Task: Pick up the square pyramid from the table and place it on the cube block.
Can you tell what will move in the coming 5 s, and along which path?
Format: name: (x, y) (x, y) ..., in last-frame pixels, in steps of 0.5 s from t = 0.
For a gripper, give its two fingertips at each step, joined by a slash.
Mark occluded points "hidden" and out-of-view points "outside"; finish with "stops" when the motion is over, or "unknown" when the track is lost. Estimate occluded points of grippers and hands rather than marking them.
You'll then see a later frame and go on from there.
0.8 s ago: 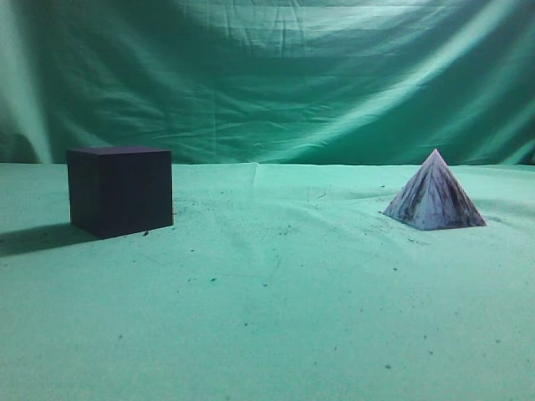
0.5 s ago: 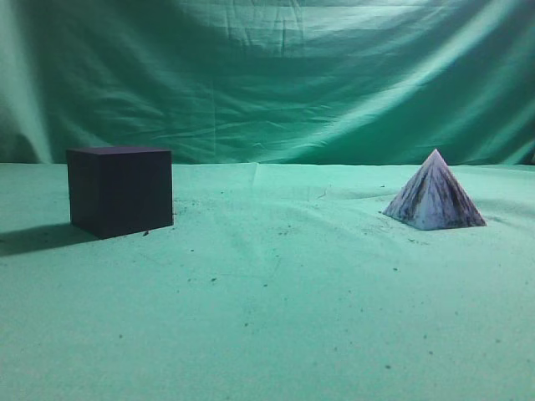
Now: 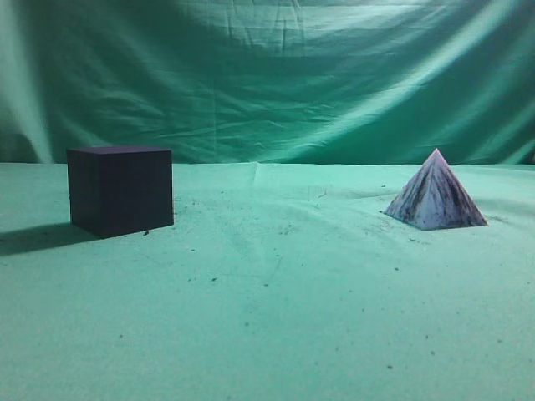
marbled square pyramid: (435, 195) (435, 195) (435, 195) (435, 195) (435, 195) (435, 195) (434, 195) (334, 76) (233, 35) (170, 83) (121, 119)
black robot gripper: outside outside outside outside (410, 151)/(490, 161) (411, 218)/(477, 215) (425, 222)/(474, 211) (324, 96)/(368, 95) (216, 47)/(274, 50) (148, 88)/(226, 89) (96, 119)/(190, 119)

